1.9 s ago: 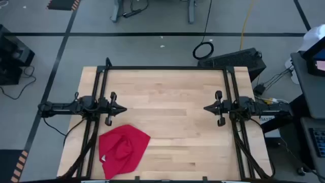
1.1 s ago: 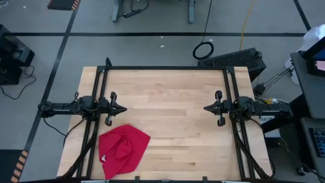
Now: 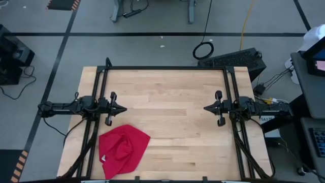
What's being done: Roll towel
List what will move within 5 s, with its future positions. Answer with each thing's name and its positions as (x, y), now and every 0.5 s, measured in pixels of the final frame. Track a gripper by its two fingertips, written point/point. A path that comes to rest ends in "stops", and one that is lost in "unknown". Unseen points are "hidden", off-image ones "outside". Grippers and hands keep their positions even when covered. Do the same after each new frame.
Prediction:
robot's left gripper: (127, 109)/(127, 110) (127, 109)/(127, 110) (127, 109)/(127, 110) (127, 109)/(127, 110) (126, 107)/(126, 108) (121, 95)/(121, 96) (121, 98)/(121, 99) (133, 116)/(133, 118) (140, 124)/(139, 131) (139, 128)/(138, 135) (141, 132)/(141, 132)
robot's right gripper: (204, 108)/(204, 108) (204, 108)/(204, 108) (204, 107)/(204, 107) (204, 107)/(204, 107) (202, 110)/(202, 110) (201, 109)/(201, 109) (201, 109)/(201, 109) (201, 109)/(201, 109) (201, 108)/(201, 108) (202, 108)/(202, 108) (201, 114)/(201, 114)

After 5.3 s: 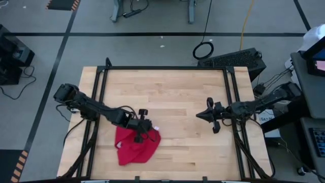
red towel: (137, 144) (156, 129) (157, 128) (158, 129) (159, 130) (160, 132) (162, 130) (164, 128) (167, 126) (166, 129) (165, 129)
robot's left gripper: (151, 127)/(151, 127) (159, 112)/(159, 112) (160, 113)/(160, 113) (162, 118)/(162, 118) (163, 118)/(163, 118) (161, 116)/(162, 120) (157, 110)/(159, 115) (143, 115)/(145, 120) (137, 124)/(138, 129) (153, 117)/(155, 122) (170, 127)/(170, 134)
robot's right gripper: (196, 116)/(196, 116) (176, 122)/(176, 120) (170, 121)/(172, 113) (174, 120)/(176, 112) (170, 122)/(171, 119) (170, 119)/(170, 119) (170, 118)/(170, 118) (173, 113)/(173, 113) (182, 105)/(182, 105) (177, 119)/(177, 119) (175, 128)/(175, 128)

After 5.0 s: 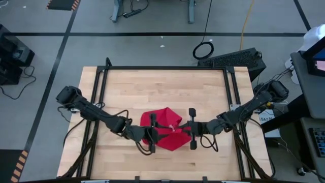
red towel: (165, 129) (165, 129) (165, 129) (162, 129) (160, 128) (160, 128) (160, 128) (159, 128) (161, 123) (161, 119) (159, 123)
robot's left gripper: (170, 127)/(170, 134) (175, 125)/(175, 132) (171, 120)/(171, 121) (159, 107)/(159, 107) (156, 107)/(156, 107) (157, 108)/(157, 108) (157, 111)/(158, 111) (158, 106)/(158, 106) (154, 100)/(154, 100) (135, 100)/(135, 101) (131, 110)/(132, 110)
robot's right gripper: (175, 128)/(175, 128) (174, 127)/(174, 127) (177, 128)/(177, 126) (188, 130)/(190, 124) (187, 129)/(189, 123) (185, 124)/(187, 118) (186, 125)/(188, 119) (186, 126)/(186, 125) (181, 121)/(181, 120) (192, 109)/(192, 108) (189, 116)/(189, 116)

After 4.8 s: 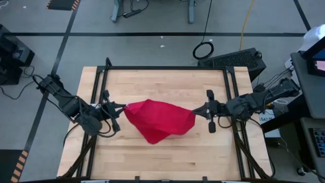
red towel: (159, 118) (160, 128) (160, 134) (160, 135) (160, 135) (160, 135) (160, 135) (160, 135) (160, 135) (159, 132) (156, 117)
robot's left gripper: (130, 104)/(130, 105) (135, 118)/(135, 119) (139, 127)/(139, 127) (139, 128)/(139, 129) (141, 125)/(142, 128) (141, 120)/(143, 125) (141, 124)/(143, 130) (151, 121)/(152, 127) (146, 116)/(148, 122) (141, 115)/(141, 116) (131, 89)/(131, 89)
robot's right gripper: (192, 112)/(192, 112) (186, 123)/(186, 123) (186, 134)/(186, 134) (185, 138)/(185, 138) (184, 138)/(184, 138) (184, 138)/(184, 138) (184, 138)/(184, 138) (184, 138)/(184, 138) (184, 137)/(184, 137) (183, 136)/(183, 136) (186, 112)/(186, 111)

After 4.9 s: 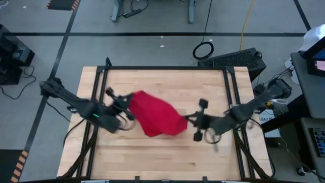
red towel: (156, 115) (156, 127) (155, 138) (156, 143) (157, 142) (162, 137) (169, 132) (173, 128) stops
robot's left gripper: (134, 92)/(134, 92) (119, 111)/(119, 111) (127, 146)/(127, 146) (132, 163)/(131, 164) (141, 161)/(141, 161) (158, 148)/(158, 148) (172, 153)/(172, 153) (177, 154)/(177, 154) (175, 159)/(175, 159) (175, 157)/(175, 158) (177, 151)/(177, 151)
robot's right gripper: (183, 116)/(183, 115) (197, 127)/(197, 127) (192, 151)/(192, 151) (193, 158)/(193, 158) (191, 151)/(191, 151) (198, 124)/(198, 124) (209, 118)/(209, 118) (215, 132)/(217, 127) (196, 143)/(198, 136) (181, 159)/(182, 147) (176, 153)/(177, 144)

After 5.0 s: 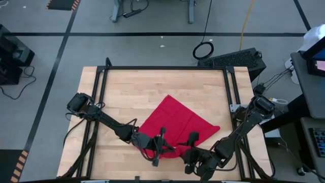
red towel: (174, 129) (174, 131) (175, 133) (175, 133) (175, 134) (176, 134) (176, 134) (171, 126) (158, 120) (160, 122) (161, 124)
robot's left gripper: (177, 150)/(177, 151) (168, 148)/(167, 156) (141, 132)/(142, 139) (140, 135)/(141, 142) (138, 140)/(138, 143) (154, 134)/(154, 136) (160, 125)/(160, 127) (149, 118)/(150, 120) (133, 115)/(133, 117) (131, 132)/(131, 134) (124, 146)/(125, 151)
robot's right gripper: (176, 152)/(177, 144) (180, 155)/(180, 155) (194, 163)/(194, 163) (198, 158)/(198, 158) (203, 161)/(203, 161) (203, 160)/(203, 160) (202, 161)/(202, 161) (198, 158)/(198, 158) (185, 145)/(185, 145) (188, 150)/(188, 150) (191, 152)/(191, 152)

